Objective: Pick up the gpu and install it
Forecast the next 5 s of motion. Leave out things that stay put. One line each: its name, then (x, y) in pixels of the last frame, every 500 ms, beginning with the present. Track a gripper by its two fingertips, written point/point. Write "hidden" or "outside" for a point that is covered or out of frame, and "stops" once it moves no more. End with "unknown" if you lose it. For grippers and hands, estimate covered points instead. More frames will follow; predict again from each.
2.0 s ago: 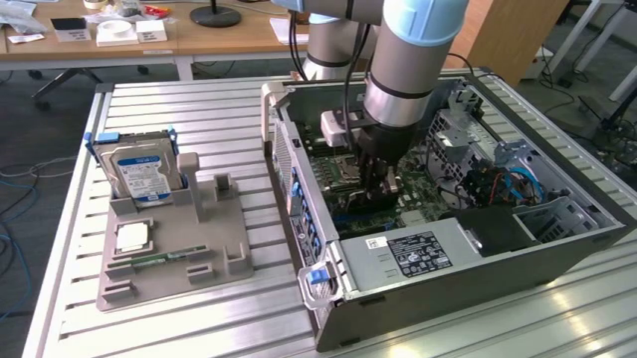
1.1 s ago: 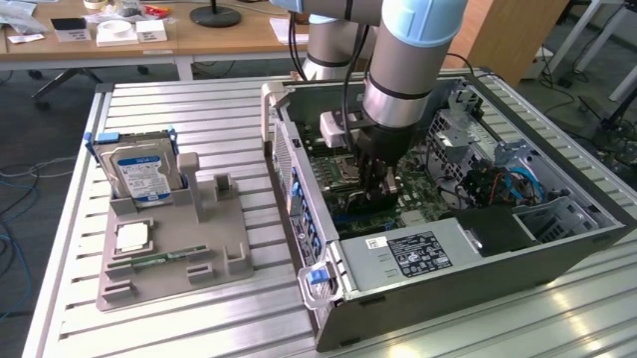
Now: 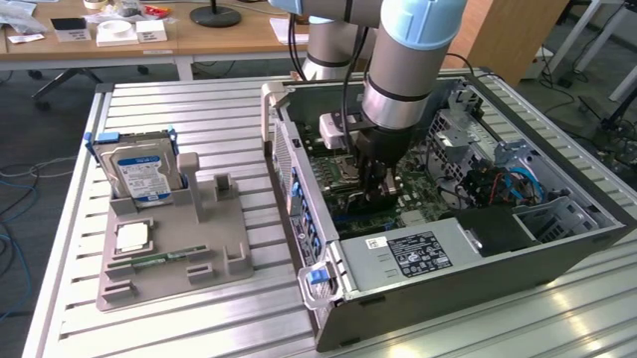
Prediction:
gripper: (361, 195)/(364, 204) (361, 195)/(364, 204) (360, 195)/(365, 204) (359, 191)/(366, 208) (360, 189)/(367, 206) (361, 184)/(369, 202) (363, 179)/(370, 196) (364, 174)/(372, 192) (365, 170)/(373, 187) stops

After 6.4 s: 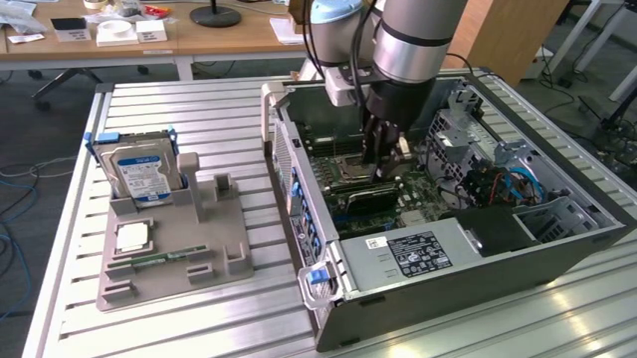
gripper: (367, 163)/(375, 181) (369, 159)/(377, 177) (370, 155)/(378, 173) (370, 155)/(378, 173) (370, 155)/(378, 173) (370, 157)/(377, 172) (373, 163)/(375, 166) stops

